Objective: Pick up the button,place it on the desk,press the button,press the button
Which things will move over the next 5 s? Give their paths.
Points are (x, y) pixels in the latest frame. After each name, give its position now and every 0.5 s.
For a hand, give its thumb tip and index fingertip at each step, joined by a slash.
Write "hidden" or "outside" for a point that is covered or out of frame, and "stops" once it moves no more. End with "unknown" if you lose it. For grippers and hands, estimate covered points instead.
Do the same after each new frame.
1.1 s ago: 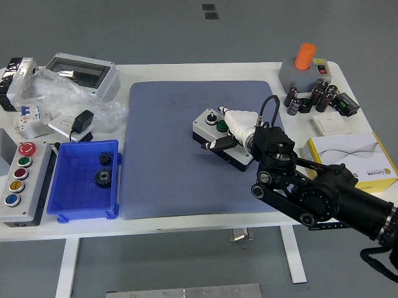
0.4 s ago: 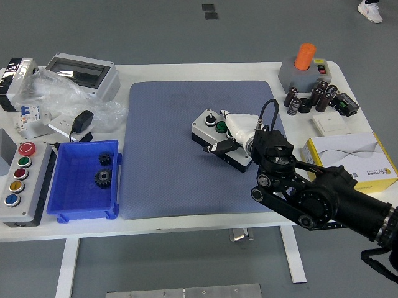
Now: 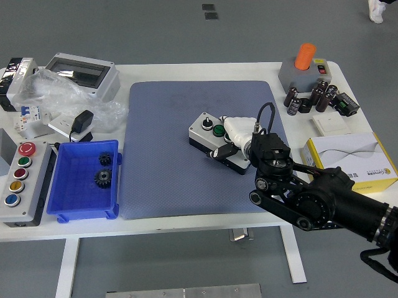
grey four-button control box: (221, 143) (221, 143) (180, 148) (186, 148) (190, 149) (194, 150) (198, 152) stops
white five-fingered robot hand: (208, 155)/(221, 118) (211, 155)/(221, 119) (176, 166)/(170, 124) (183, 165)/(171, 126) (187, 166)/(176, 127) (191, 167)/(180, 129) (194, 168)/(184, 131) (195, 169)/(185, 131) (193, 170)/(180, 127) (206, 155)/(193, 105) (214, 156)/(203, 104)

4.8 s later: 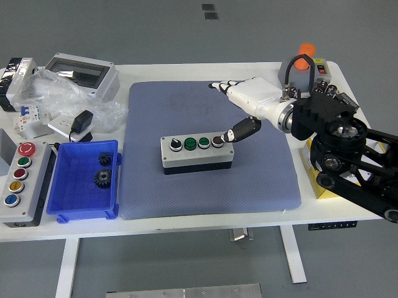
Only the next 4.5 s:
white five-fingered robot hand: (220, 140)/(210, 86) (205, 181)/(193, 132) (215, 176)/(200, 137) (221, 178)/(205, 140) (212, 169)/(197, 129) (204, 131)/(195, 82) (203, 117)/(210, 60) (218, 106)/(234, 50) (228, 106)/(246, 52) (233, 106)/(252, 52)

